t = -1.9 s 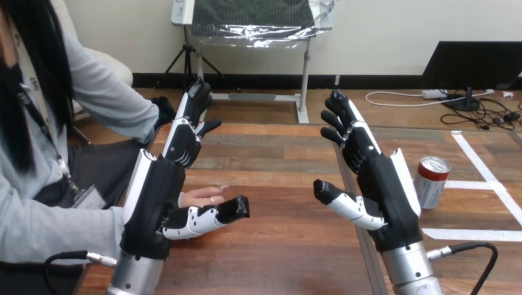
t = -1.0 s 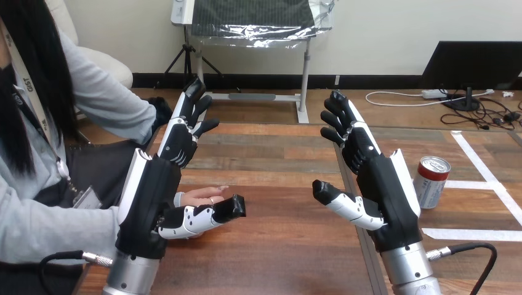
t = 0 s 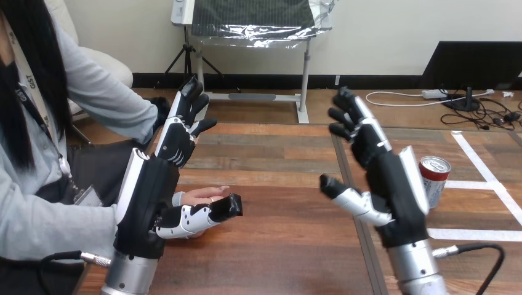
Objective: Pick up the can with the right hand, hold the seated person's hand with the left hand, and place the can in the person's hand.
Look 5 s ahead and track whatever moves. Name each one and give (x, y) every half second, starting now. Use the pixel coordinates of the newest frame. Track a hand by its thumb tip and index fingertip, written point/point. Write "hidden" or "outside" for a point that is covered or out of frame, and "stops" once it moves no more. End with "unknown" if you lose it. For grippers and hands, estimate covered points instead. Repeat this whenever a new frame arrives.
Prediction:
right robot hand: (321, 180)/(342, 88) (349, 155)/(381, 61) (377, 129)/(421, 35) (398, 112)/(457, 19) (411, 104)/(478, 23) (422, 97)/(493, 31) (427, 104)/(494, 55) (428, 120)/(486, 87) (420, 133)/(476, 108) (411, 146)/(464, 127) (407, 155)/(457, 140)

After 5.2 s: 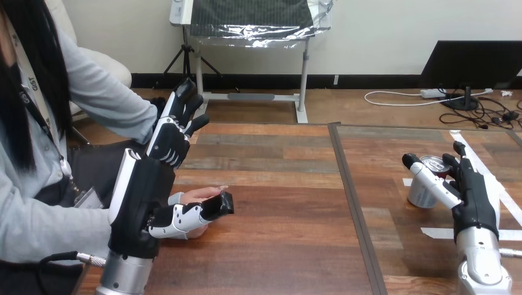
silver can with red band: (429, 183) (429, 183) (427, 181) (425, 179) (422, 178) (419, 176) (414, 175) (409, 174) stops
right robot hand: (406, 157)/(456, 143) (406, 155)/(456, 143) (407, 156)/(458, 142) (408, 154)/(459, 141) (406, 153)/(455, 139) (402, 153)/(450, 139) (398, 151)/(445, 136) (393, 148)/(440, 131) (391, 144)/(441, 124) (393, 141)/(447, 118) (395, 139)/(454, 114)

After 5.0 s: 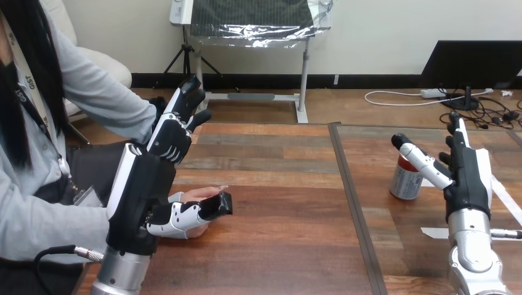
silver can with red band: (409, 174) (409, 174) (409, 174) (409, 174) (409, 174) (409, 174) (405, 173) (399, 173) (398, 171) (396, 169) (395, 167)
left robot hand: (230, 203)/(196, 77) (228, 201)/(194, 75) (226, 200)/(192, 73) (224, 200)/(190, 73) (224, 200)/(190, 73) (224, 201)/(190, 73) (222, 201)/(190, 73) (222, 201)/(190, 73) (220, 203)/(190, 73) stops
right robot hand: (395, 139)/(454, 114) (394, 141)/(454, 116) (393, 148)/(453, 125) (390, 159)/(451, 140) (389, 165)/(448, 149) (390, 169)/(448, 156) (389, 171)/(447, 158) (387, 172)/(446, 158) (385, 169)/(443, 155) (381, 165)/(438, 150) (378, 160)/(433, 144)
person's hand with ring: (228, 187)/(221, 199) (227, 187)/(221, 199) (227, 186)/(220, 200) (227, 186)/(219, 200) (227, 186)/(219, 200) (227, 186)/(219, 200) (227, 186)/(219, 200) (228, 186)/(219, 200) (223, 184)/(218, 196) (210, 175)/(216, 184) (198, 160)/(217, 165)

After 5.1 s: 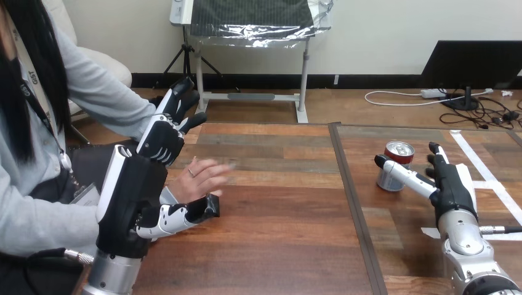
right robot hand: (378, 159)/(432, 143) (377, 159)/(431, 144) (377, 155)/(430, 140) (378, 154)/(433, 139) (378, 155)/(434, 139) (375, 155)/(433, 135) (374, 150)/(432, 131) (374, 145)/(430, 127) (374, 139)/(429, 123) (375, 137)/(429, 122) (379, 129)/(429, 115)
person's hand with ring: (196, 157)/(217, 161) (192, 156)/(222, 146) (184, 159)/(216, 141) (179, 161)/(207, 139) (177, 162)/(203, 140) (178, 162)/(204, 141) (185, 160)/(209, 148) (193, 159)/(215, 156) (201, 158)/(221, 164) (195, 167)/(226, 156) (192, 143)/(220, 126)

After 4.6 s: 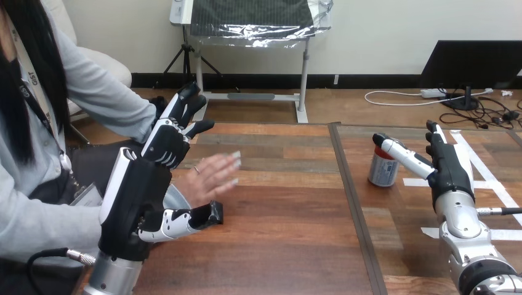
right robot hand: (375, 137)/(429, 122) (380, 127)/(429, 113) (385, 117)/(429, 103) (378, 120)/(425, 100) (371, 123)/(420, 97) (364, 128)/(414, 94) (360, 142)/(410, 97) (355, 155)/(406, 101) (352, 166)/(402, 103) (354, 162)/(398, 101) (351, 162)/(392, 105)
person's hand with ring: (193, 169)/(227, 155) (191, 136)/(218, 119) (189, 104)/(209, 84) (193, 103)/(215, 87) (197, 106)/(221, 96) (204, 125)/(222, 126) (204, 140)/(216, 145) (203, 154)/(210, 163) (205, 165)/(207, 178) (213, 166)/(215, 179) (221, 170)/(221, 184)

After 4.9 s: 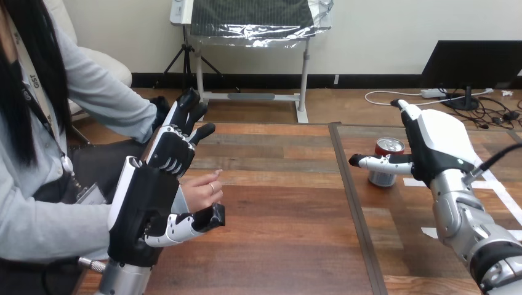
right robot hand: (351, 161)/(392, 103) (352, 169)/(392, 112) (353, 177)/(391, 122) (354, 186)/(391, 131) (357, 187)/(393, 136) (360, 188)/(395, 141) (359, 188)/(394, 143) (359, 188)/(393, 146) stops

